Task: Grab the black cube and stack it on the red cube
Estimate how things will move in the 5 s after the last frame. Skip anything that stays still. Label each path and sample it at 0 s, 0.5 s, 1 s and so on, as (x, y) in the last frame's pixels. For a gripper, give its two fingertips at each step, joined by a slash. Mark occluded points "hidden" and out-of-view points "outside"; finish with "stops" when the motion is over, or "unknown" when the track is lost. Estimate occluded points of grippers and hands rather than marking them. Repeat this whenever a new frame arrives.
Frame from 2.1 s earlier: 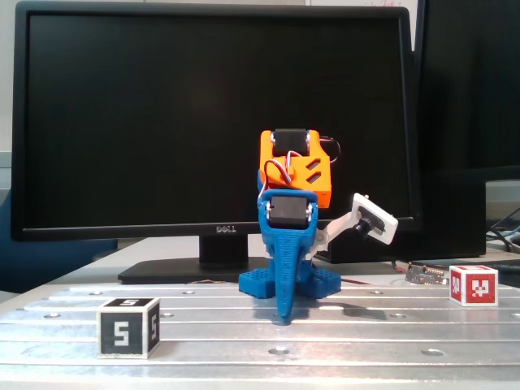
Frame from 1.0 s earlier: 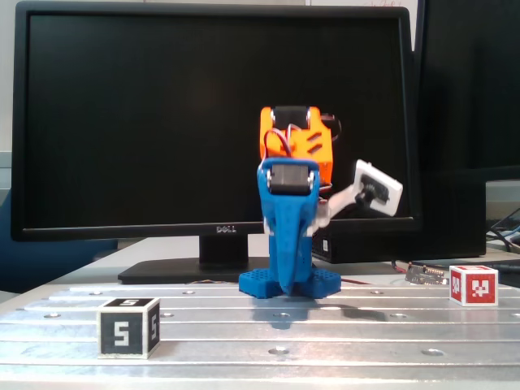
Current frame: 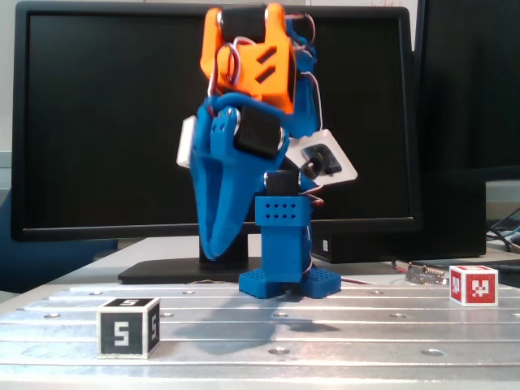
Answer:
blue robot gripper: (208, 256)/(214, 258) (206, 254)/(216, 253) (161, 264)/(172, 262) (104, 273)/(116, 271) (93, 282)/(167, 281) (94, 284)/(178, 280) (91, 305)/(176, 300) (89, 314)/(171, 309) (91, 330)/(173, 326) (97, 339)/(181, 336) (97, 339)/(181, 336)

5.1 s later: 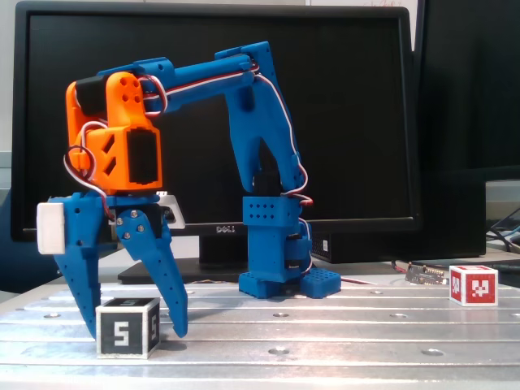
black cube with white markers: (128, 328) (128, 328) (128, 328) (128, 328) (124, 327) (126, 326) (169, 279) (236, 219) (376, 211) (453, 217) (470, 230)
blue robot gripper: (97, 339)/(181, 336) (97, 339)/(166, 340) (98, 339)/(166, 340) (98, 339)/(166, 340) (98, 337)/(159, 340) (99, 336)/(160, 340) (141, 292)/(203, 294) (208, 237)/(272, 238) (348, 228)/(413, 231) (426, 230)/(481, 235) (444, 241)/(495, 243)

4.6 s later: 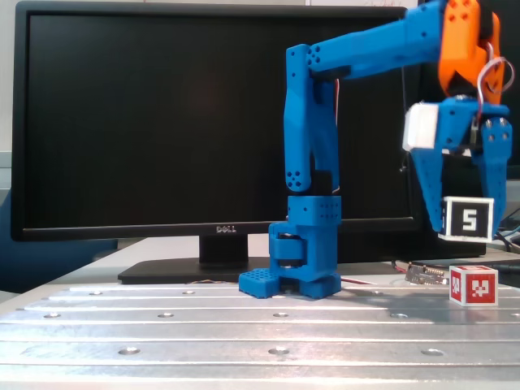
black cube with white markers: (466, 219) (471, 233) (475, 243) (476, 242) (477, 242) (476, 245) (475, 248) stops
blue robot gripper: (438, 231)/(492, 236) (446, 243)/(496, 245) (452, 253)/(500, 252) (453, 253)/(500, 251) (455, 254)/(501, 251) (454, 256)/(500, 254) (453, 258)/(498, 257) (453, 261)/(499, 259) (453, 261)/(499, 259) (453, 249)/(504, 246) (454, 230)/(513, 225)

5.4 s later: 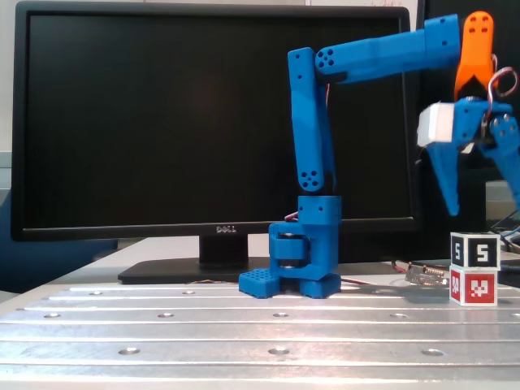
blue robot gripper: (454, 214)/(518, 208) (396, 210)/(469, 205) (336, 219)/(391, 219) (290, 250)/(303, 253) (275, 274)/(276, 275) (265, 284)/(264, 285) (264, 283)/(263, 283) (261, 285)/(259, 286) (263, 302)/(262, 303) (263, 306)/(262, 307) (262, 306)/(262, 307)

